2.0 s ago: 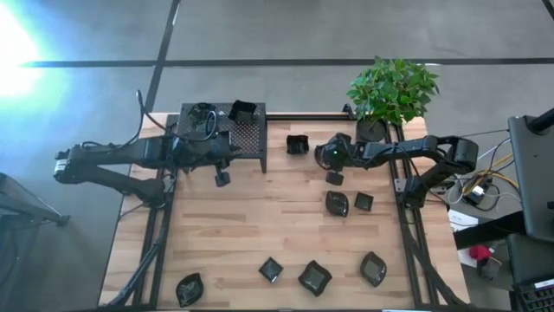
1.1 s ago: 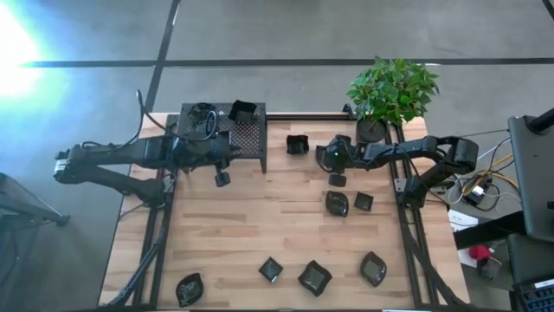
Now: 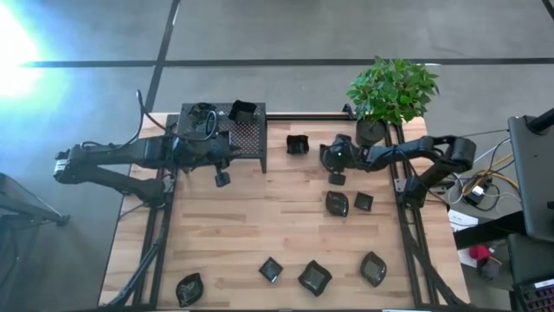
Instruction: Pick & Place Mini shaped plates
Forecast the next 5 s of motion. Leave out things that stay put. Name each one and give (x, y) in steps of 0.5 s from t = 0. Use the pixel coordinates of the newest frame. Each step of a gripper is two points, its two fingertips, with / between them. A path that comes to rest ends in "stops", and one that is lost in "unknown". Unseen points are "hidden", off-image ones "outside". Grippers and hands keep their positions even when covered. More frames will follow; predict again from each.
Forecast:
small black square plate: (327, 153) (325, 153) (318, 153) (304, 157) (291, 162) (285, 167) (284, 167) (283, 168) (281, 170) (280, 170) (276, 167)
robot's left gripper: (241, 149)/(242, 154) (241, 149)/(242, 154) (241, 149)/(243, 154) (249, 157)/(250, 162) (266, 164)/(266, 169) (274, 169)/(273, 173) (276, 169)/(275, 173) (275, 171)/(274, 175) (276, 172)/(275, 177) (275, 175)/(275, 175) (272, 174)/(272, 174)
robot's right gripper: (327, 162)/(327, 158) (326, 160)/(326, 160) (319, 160)/(319, 160) (306, 163)/(306, 163) (296, 169)/(296, 169) (290, 174)/(290, 174) (289, 175)/(289, 175) (288, 176)/(288, 176) (287, 177)/(287, 177) (287, 176)/(287, 175) (288, 176)/(286, 169)

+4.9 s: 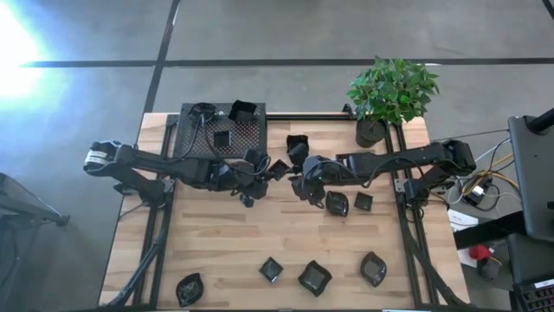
small black square plate: (279, 170) (267, 156) (230, 141) (224, 139) stops
robot's left gripper: (273, 175)/(273, 175) (263, 162)/(263, 162) (231, 145)/(231, 145) (224, 142)/(224, 142) (223, 145)/(223, 145) (220, 141)/(220, 141) (221, 146)/(221, 146) (220, 146)/(220, 146) (219, 142)/(220, 146) (222, 137)/(223, 141) (221, 142)/(222, 146)
robot's right gripper: (288, 178)/(286, 173) (289, 168)/(286, 160) (291, 165)/(290, 157) stops

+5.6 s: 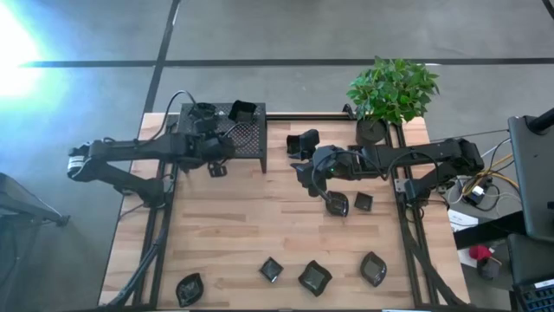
robot's left gripper: (223, 140)/(224, 144) (224, 137)/(225, 141) (223, 138)/(224, 142) (223, 148)/(224, 152) (216, 200)/(217, 205) (196, 248)/(197, 253) (190, 278)/(191, 283) (187, 273)/(188, 277) (189, 272)/(189, 277) (189, 278)/(189, 279) (194, 277)/(194, 277)
robot's right gripper: (291, 164)/(290, 158) (291, 164)/(290, 157) (291, 164)/(290, 157) (296, 161)/(296, 154) (301, 169)/(300, 163) (300, 181)/(299, 174) stops

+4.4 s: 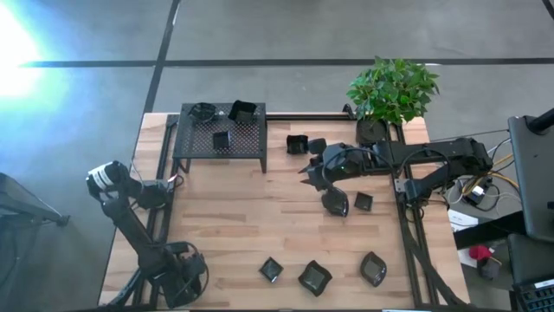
black leaf-shaped plate: (188, 289) (192, 282) (199, 261) (210, 220) (220, 179) (204, 143) (200, 125) (200, 115) stops
robot's left gripper: (190, 276)/(190, 279) (192, 279)/(192, 279) (193, 251)/(193, 251) (211, 207)/(211, 207) (213, 168)/(213, 168) (199, 131)/(199, 131) (198, 115)/(198, 115) (205, 97)/(205, 97) (203, 99)/(203, 99) stops

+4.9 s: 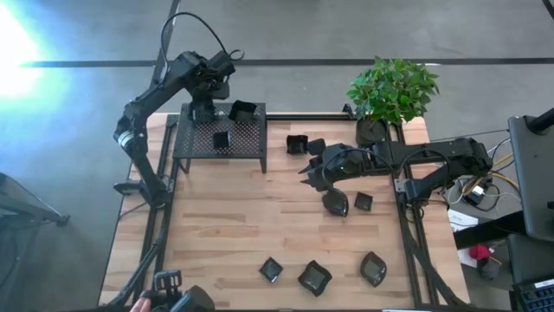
robot's left gripper: (201, 99)/(201, 100) (200, 91)/(200, 93) (208, 90)/(208, 92) (223, 125)/(223, 125) (235, 172)/(235, 173) (231, 183)/(231, 183) (234, 186)/(234, 186) stops
robot's right gripper: (301, 181)/(299, 175) (301, 181)/(299, 175) (303, 180)/(301, 173) (309, 177)/(308, 170) (309, 179)/(309, 172) (309, 166)/(310, 160) (309, 160)/(310, 155) (299, 159)/(300, 154) (298, 159)/(298, 154) (299, 157)/(299, 157) (298, 161)/(298, 161)

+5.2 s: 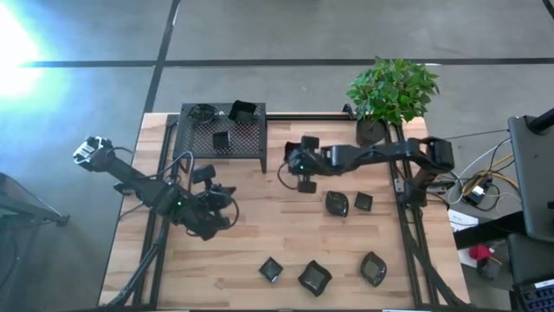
black wavy square dish: (295, 153) (293, 151) (278, 133) (274, 136) (269, 139) stops
robot's left gripper: (236, 188)/(236, 188) (240, 187)/(240, 187) (242, 187)/(242, 188) (241, 172)/(241, 173) (245, 151)/(249, 156) (251, 144)/(256, 148) (248, 140)/(253, 144) (250, 135)/(254, 138) (254, 137)/(258, 141) (254, 135)/(258, 138) (254, 130)/(258, 132)
robot's right gripper: (297, 164)/(297, 164) (292, 164)/(292, 164) (277, 148)/(277, 148) (273, 143)/(273, 143) (271, 149)/(271, 149) stops

